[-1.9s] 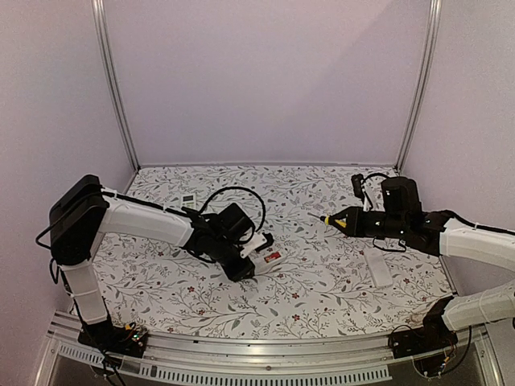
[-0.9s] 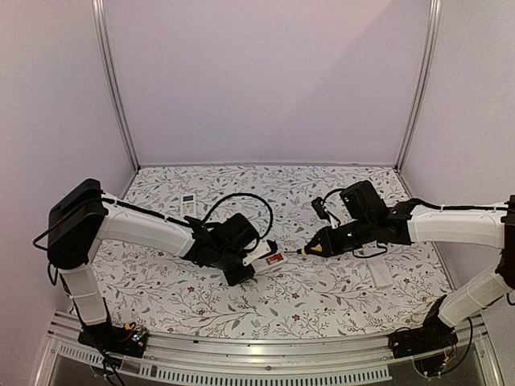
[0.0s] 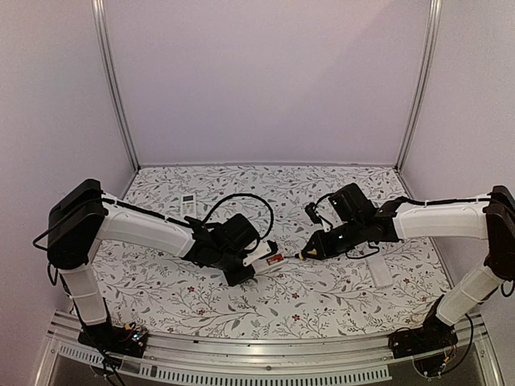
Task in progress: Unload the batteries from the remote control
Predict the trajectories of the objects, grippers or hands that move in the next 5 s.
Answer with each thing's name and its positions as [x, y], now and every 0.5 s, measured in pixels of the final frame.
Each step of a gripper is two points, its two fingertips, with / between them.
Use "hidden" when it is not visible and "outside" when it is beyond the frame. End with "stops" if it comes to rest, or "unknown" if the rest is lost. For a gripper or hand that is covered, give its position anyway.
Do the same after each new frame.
yellow-handled screwdriver: [306, 255] [303, 256] [303, 253] [304, 253] [304, 255] [298, 258] [293, 261] [294, 260] [301, 257] stops
red battery: [275, 261] [275, 261] [275, 261] [276, 261] [276, 261] [275, 262] [274, 263] [274, 266] [272, 279] [270, 289] [270, 289]
robot's right gripper: [303, 254]/[307, 253] [301, 256]/[304, 255] [299, 253]/[303, 253] [302, 253]/[306, 252] [301, 256]/[305, 255] [301, 260]/[304, 260] [290, 261]/[292, 261] [290, 260]/[292, 261] [302, 254]/[305, 254] stops

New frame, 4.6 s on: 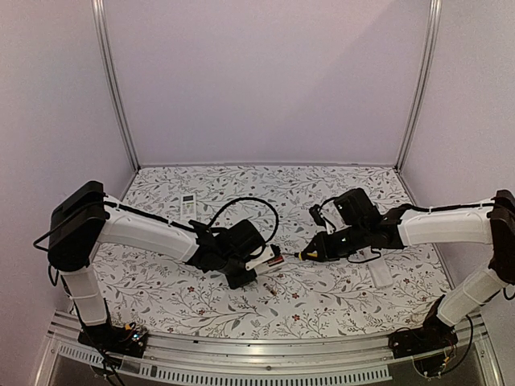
yellow-handled screwdriver: [305, 255] [304, 256] [304, 256] [303, 257] [303, 257] [304, 257] [304, 257] [301, 257] [301, 256] [309, 251] [317, 246]
red battery: [275, 260] [275, 260] [275, 260] [275, 260] [275, 260] [276, 260] [277, 260] [277, 260] [281, 261] [302, 266] [323, 271]
robot's right gripper: [303, 255]/[307, 255] [302, 255]/[306, 255] [303, 257]/[306, 256] [302, 258]/[305, 258] [303, 256]/[307, 256] [304, 256]/[308, 256] [303, 258]/[307, 258] [301, 259]/[305, 259] [295, 260]/[298, 260] [294, 259]/[297, 259] [307, 241]/[311, 241]

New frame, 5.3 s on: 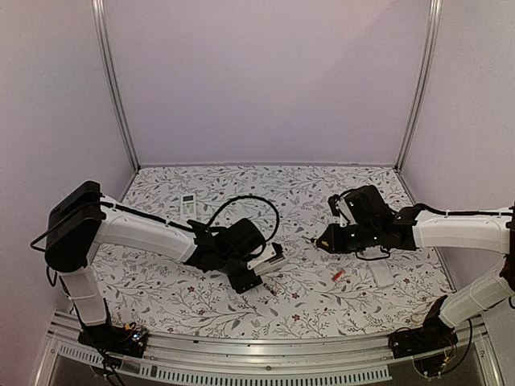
yellow-handled screwdriver: [323, 243] [321, 251] [316, 260] [313, 266] stops
white remote control with display: [188, 207] [188, 207] [188, 207] [188, 207] [188, 207] [188, 207] [188, 207] [188, 207] [188, 207] [195, 197] [222, 173]
robot's left gripper: [246, 259]/[256, 282] [203, 195]/[225, 207] [183, 187]/[207, 192] [180, 185]/[205, 189] [177, 188]/[204, 190] [179, 204]/[206, 200] [174, 212]/[198, 209] [177, 218]/[197, 215] [180, 217]/[195, 215] [177, 214]/[192, 212] [214, 189]/[227, 188]
robot's right gripper: [318, 243]/[323, 243] [318, 246]/[322, 246] [314, 249]/[322, 250] [305, 245]/[329, 247] [311, 216]/[338, 219] [324, 198]/[353, 199] [327, 202]/[356, 203] [325, 205]/[353, 205] [323, 206]/[352, 207] [324, 205]/[352, 206] [308, 182]/[333, 185]

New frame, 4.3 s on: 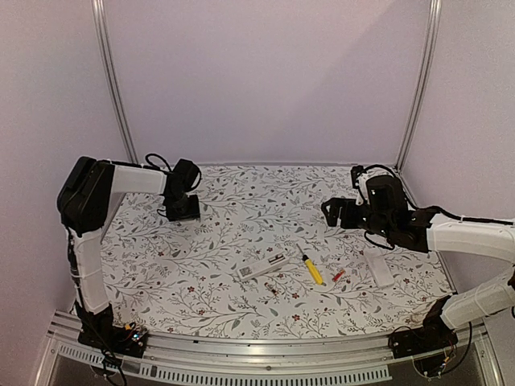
white remote control with display: [188, 207] [207, 178] [253, 178] [283, 184] [300, 187] [299, 190] [286, 220] [263, 268] [250, 294] [251, 297] [252, 298]
robot's left gripper: [179, 217]/[194, 215] [194, 192]/[209, 188] [245, 191]/[255, 193] [276, 200]/[280, 206] [287, 201]/[288, 210] [286, 198]/[290, 211] [213, 163]/[229, 166] [165, 178]/[187, 173] [152, 187]/[176, 184] stops
robot's right gripper: [323, 205]/[352, 206] [318, 196]/[345, 198] [293, 187]/[311, 185] [294, 177]/[298, 171] [302, 174]/[296, 168] [303, 173]/[298, 169] [294, 196]/[298, 191] [253, 268]/[260, 254] [231, 300]/[237, 282] [237, 299]/[242, 279] [239, 311]/[244, 286]

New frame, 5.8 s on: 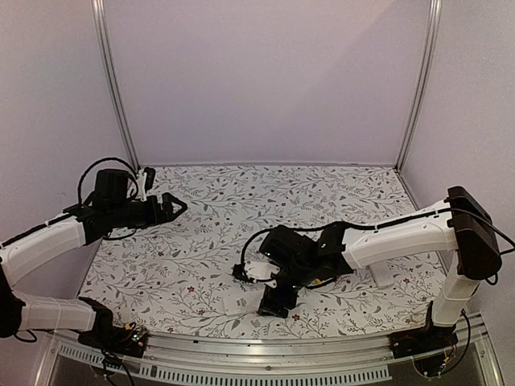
white remote control with display: [251, 302] [251, 302] [251, 302] [250, 303] [249, 303] [251, 301] [245, 269] [241, 249] [242, 241] [242, 229] [233, 205]
robot's left gripper: [165, 214]/[187, 207] [167, 216]/[189, 209] [168, 215]/[189, 209] [168, 216]/[190, 209] [168, 216]/[190, 209] [171, 217]/[192, 210] [201, 228]/[217, 219] [222, 236]/[234, 227] [228, 234]/[234, 228] [231, 228]/[233, 227] [216, 198]/[218, 197]
robot's right gripper: [260, 313]/[267, 284] [268, 309]/[276, 281] [269, 312]/[277, 286] [264, 314]/[270, 291] [259, 315]/[264, 292] [257, 312]/[262, 293] [252, 282]/[261, 264] [249, 264]/[260, 246] [247, 256]/[259, 238] [243, 253]/[263, 225] [249, 221]/[277, 200]

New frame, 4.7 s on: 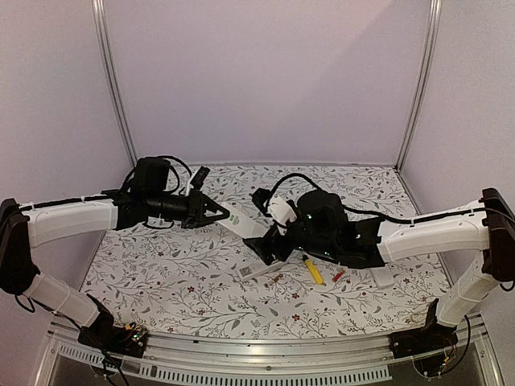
white remote control with display: [242, 224] [230, 195] [226, 176] [230, 190] [231, 194] [231, 195] [231, 196] [228, 195] stops
robot's left gripper: [226, 215]/[228, 214] [209, 185]/[211, 184] [206, 169]/[207, 169] [211, 183]/[211, 183] [212, 186]/[212, 186] stops
robot's right gripper: [245, 240]/[269, 212] [252, 211]/[280, 196] [269, 172]/[294, 170] [274, 196]/[292, 198] [252, 202]/[264, 202] [246, 206]/[253, 206] [246, 204]/[251, 204] [245, 204]/[249, 204] [246, 206]/[250, 205] [247, 208]/[251, 207] [250, 211]/[255, 211]

